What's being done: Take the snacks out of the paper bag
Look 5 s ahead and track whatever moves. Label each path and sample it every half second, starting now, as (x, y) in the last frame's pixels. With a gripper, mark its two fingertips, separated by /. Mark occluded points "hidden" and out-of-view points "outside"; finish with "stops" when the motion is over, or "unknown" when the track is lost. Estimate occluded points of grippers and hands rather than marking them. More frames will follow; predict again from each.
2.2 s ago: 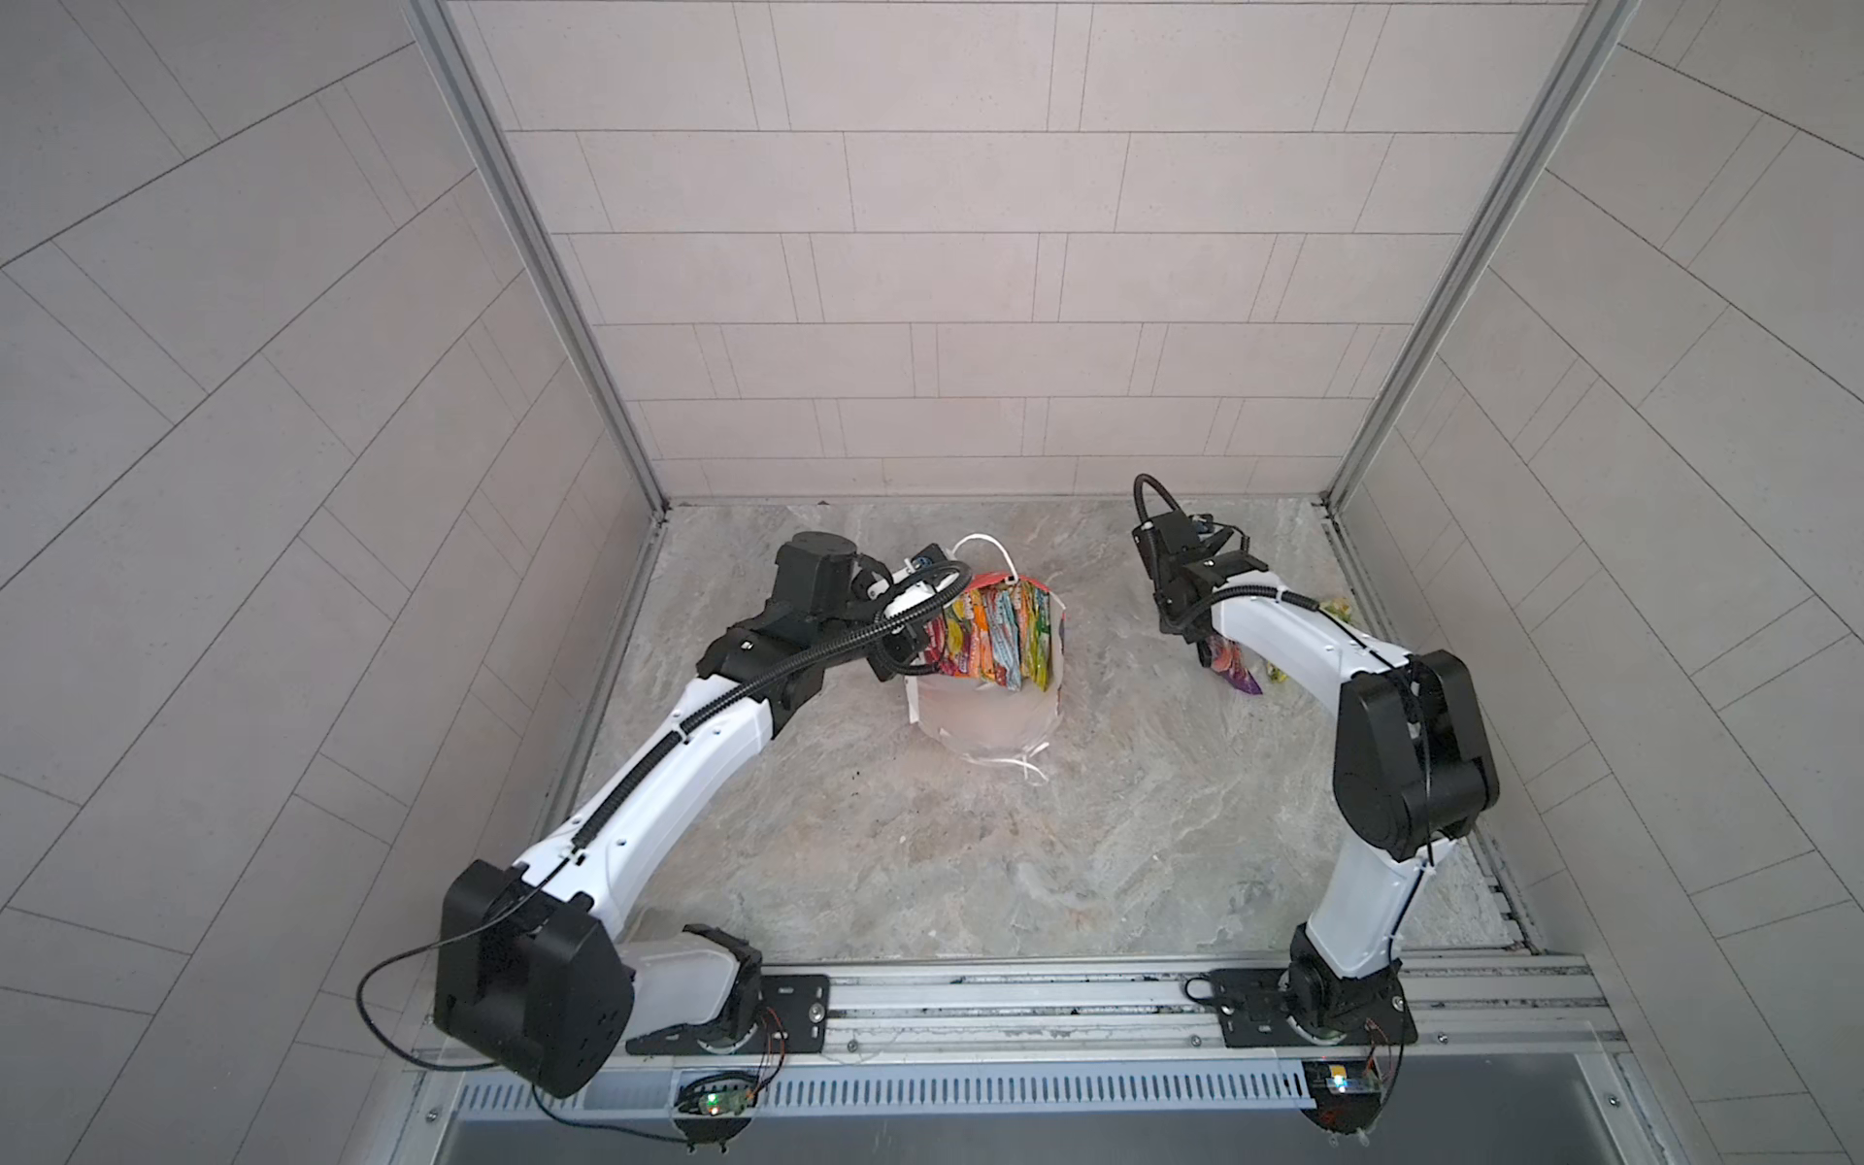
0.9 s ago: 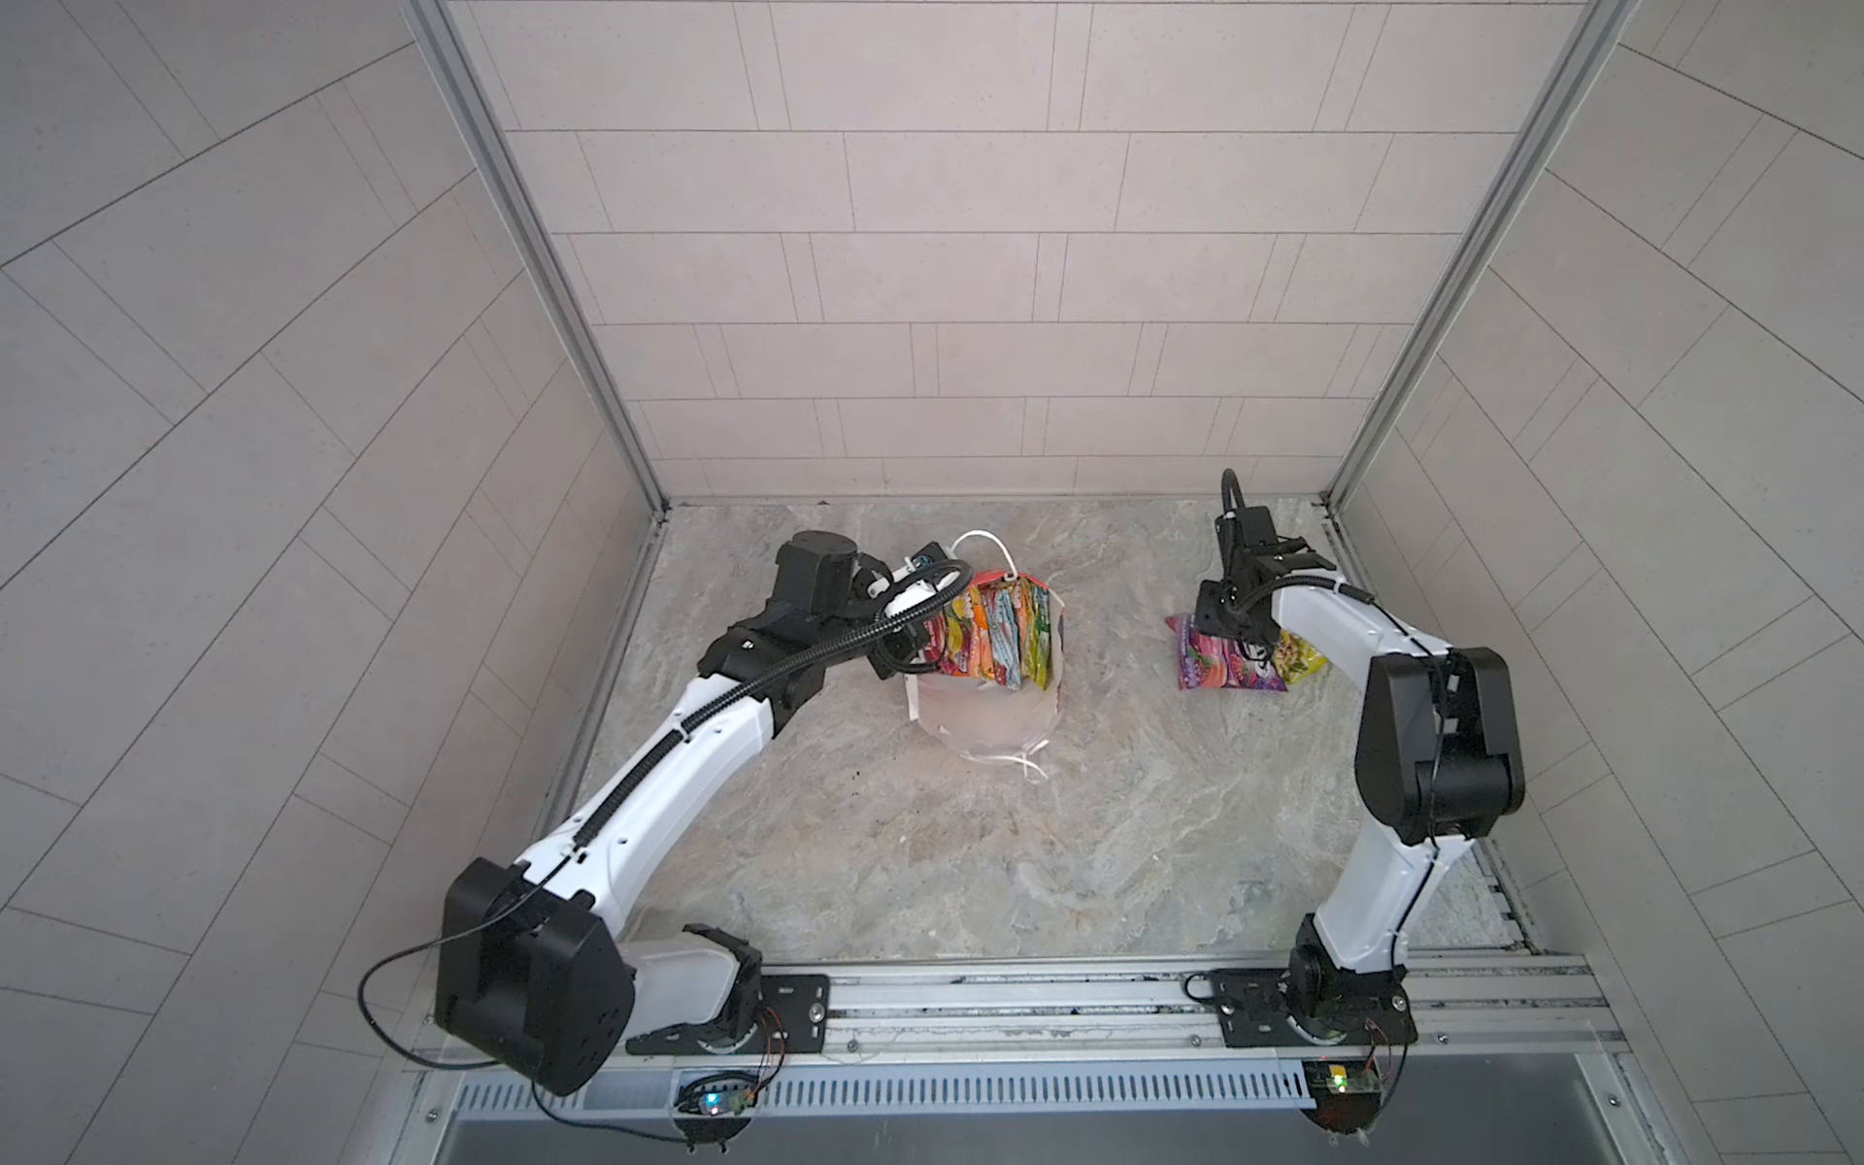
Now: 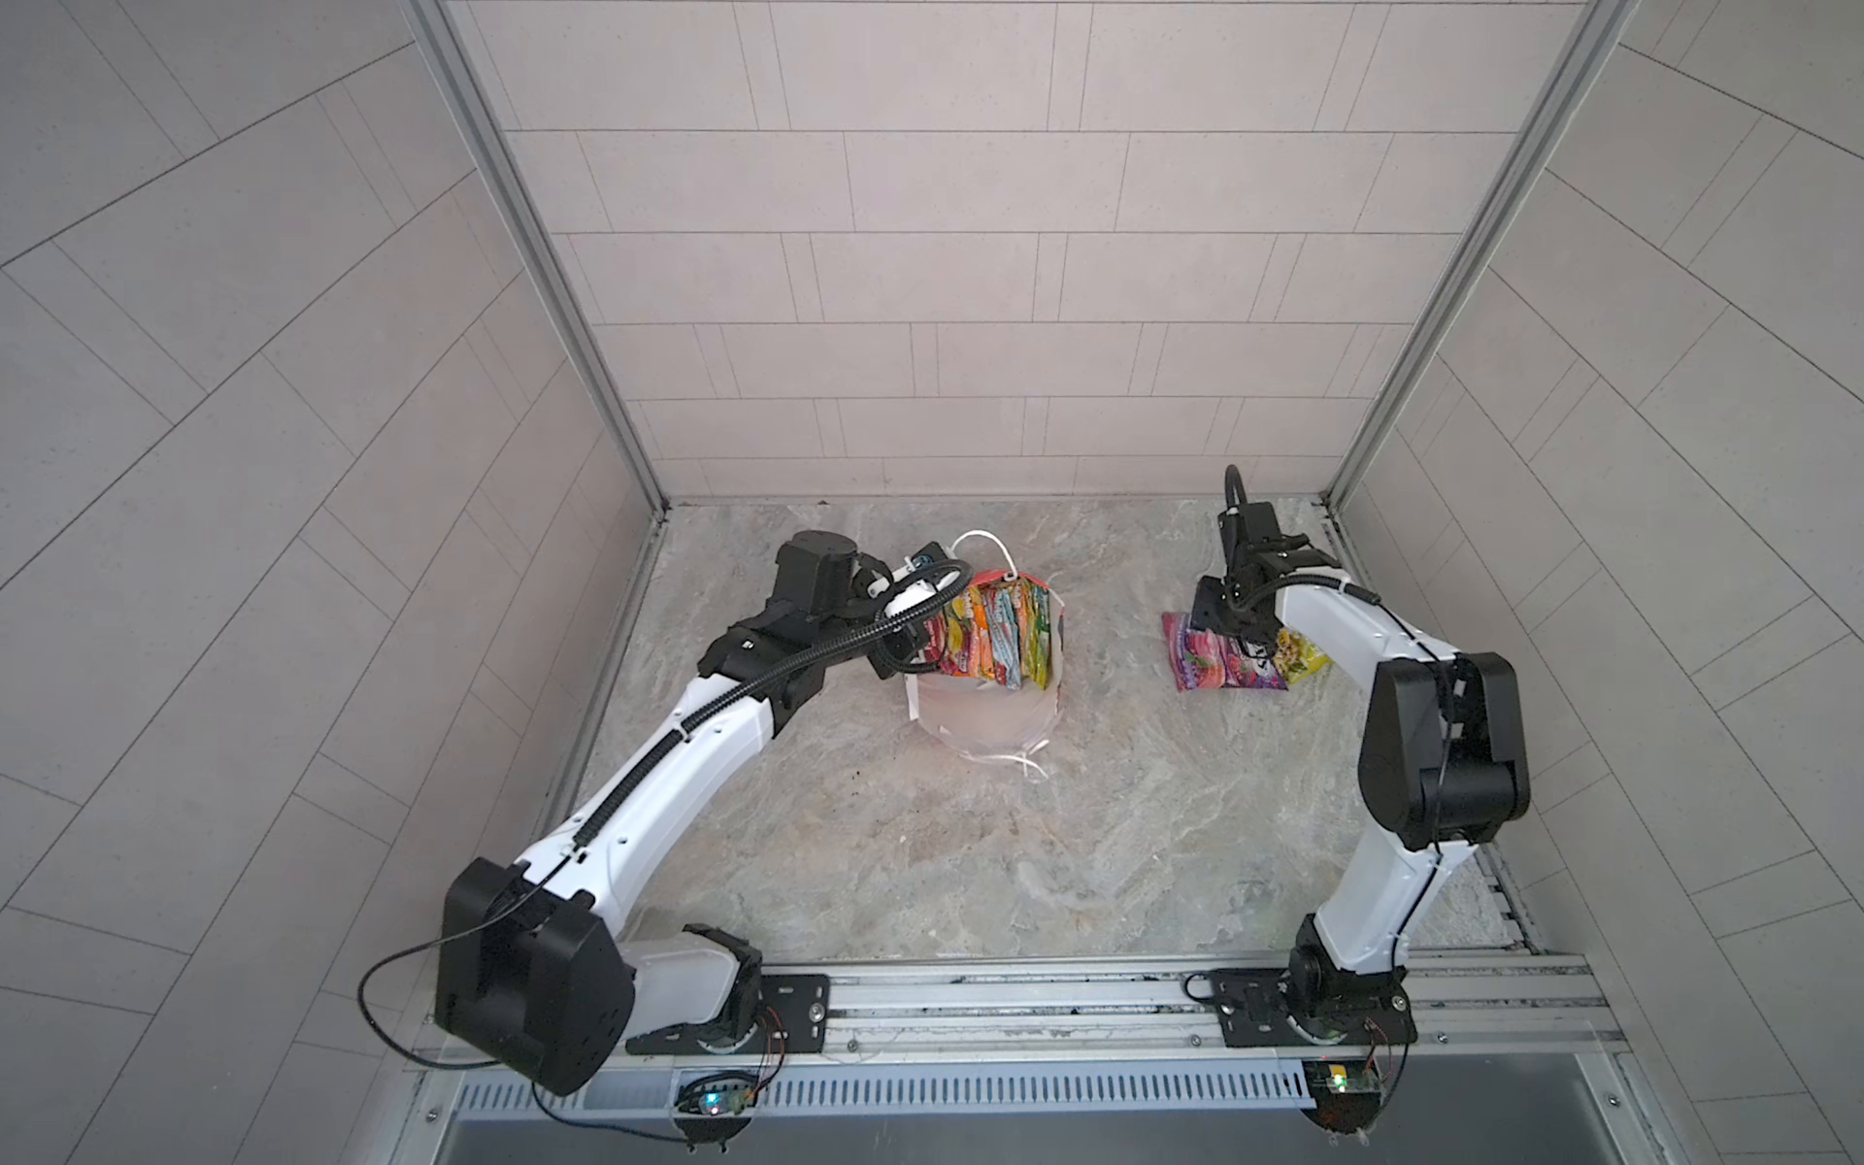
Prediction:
right gripper: (1200, 632)/(1215, 623) (1180, 636)/(1181, 608) (1091, 683)/(1092, 656) (1006, 698)/(1022, 679) (995, 695)/(1015, 680) (967, 690)/(990, 676) (970, 679)/(993, 667) stops

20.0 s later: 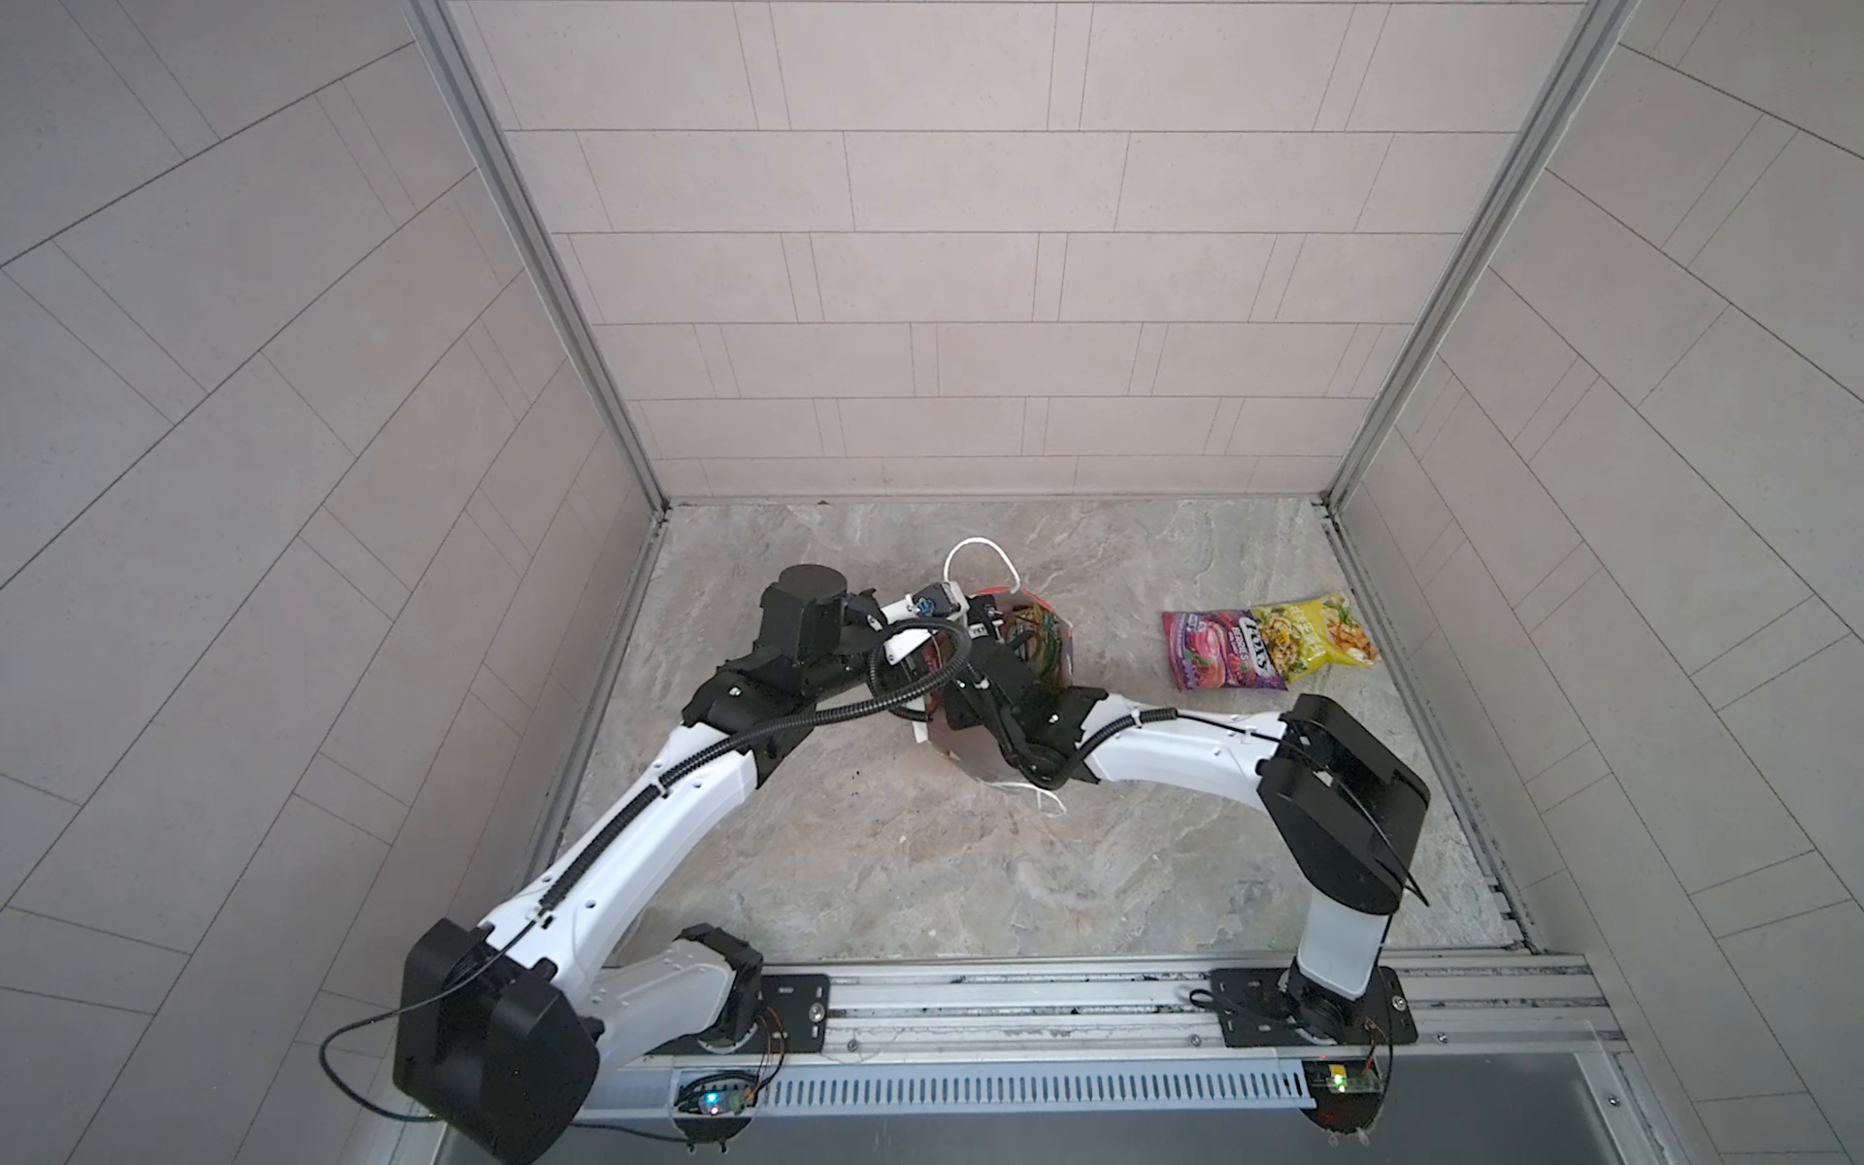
orange and pink candy packet: hidden hidden (990, 664) (1043, 658) (1133, 633) (1177, 638) (1127, 655) stops
right gripper: (958, 673)/(970, 667) (973, 665)/(983, 659) (993, 652)/(1002, 647) (1060, 649)/(1065, 640) (1166, 622)/(1172, 613) (1185, 615)/(1191, 606) (1136, 635)/(1142, 626) (1133, 629)/(1139, 615) (1123, 635)/(1131, 616) (1107, 655)/(1115, 636) (1109, 658)/(1117, 639)

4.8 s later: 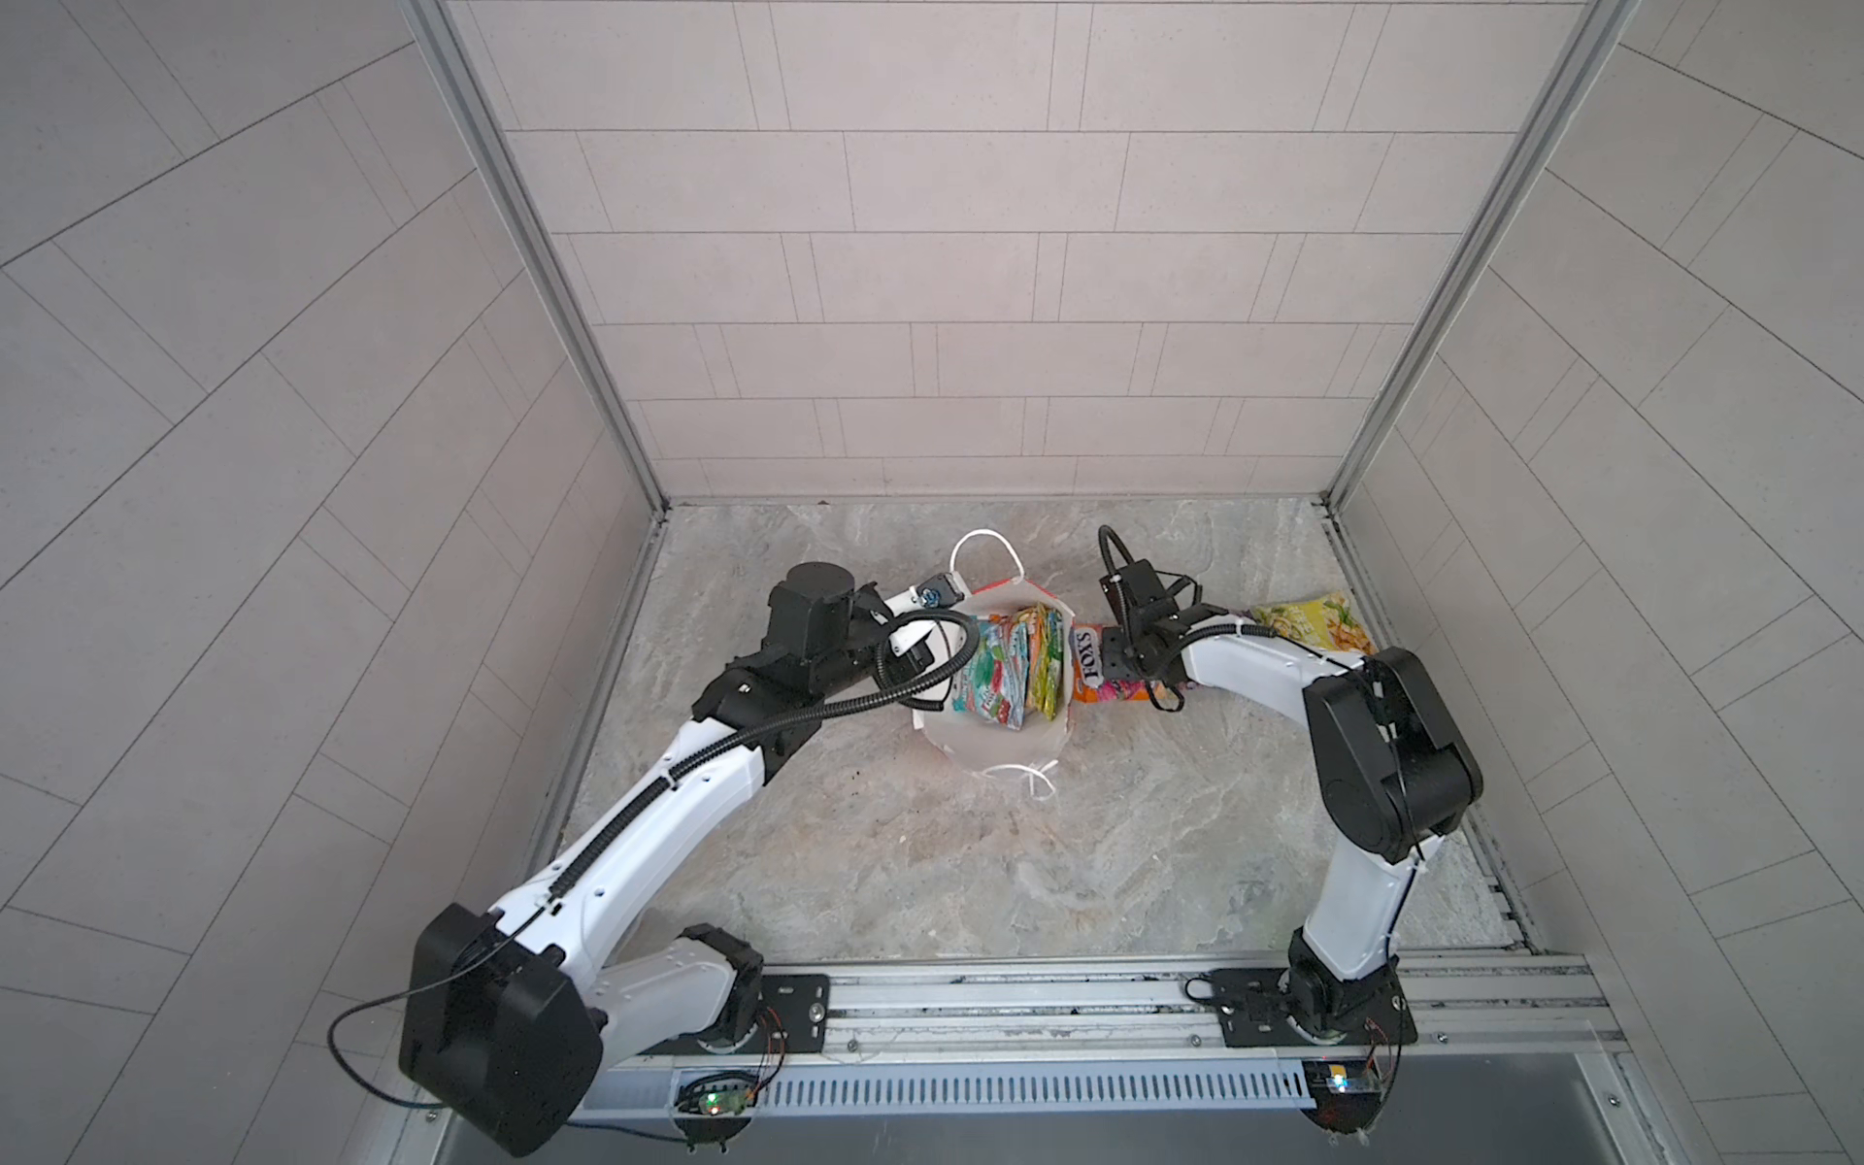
right gripper: (1107, 658)/(1115, 641) (1111, 657)/(1119, 636) (1113, 664)/(1118, 641) (1107, 680)/(1112, 659) (1105, 685)/(1111, 664) (1105, 692)/(1111, 671) (1102, 697)/(1108, 676) (1110, 674)/(1116, 650) (1074, 668)/(1084, 646) (1004, 707)/(1023, 687) (986, 719)/(1008, 701)

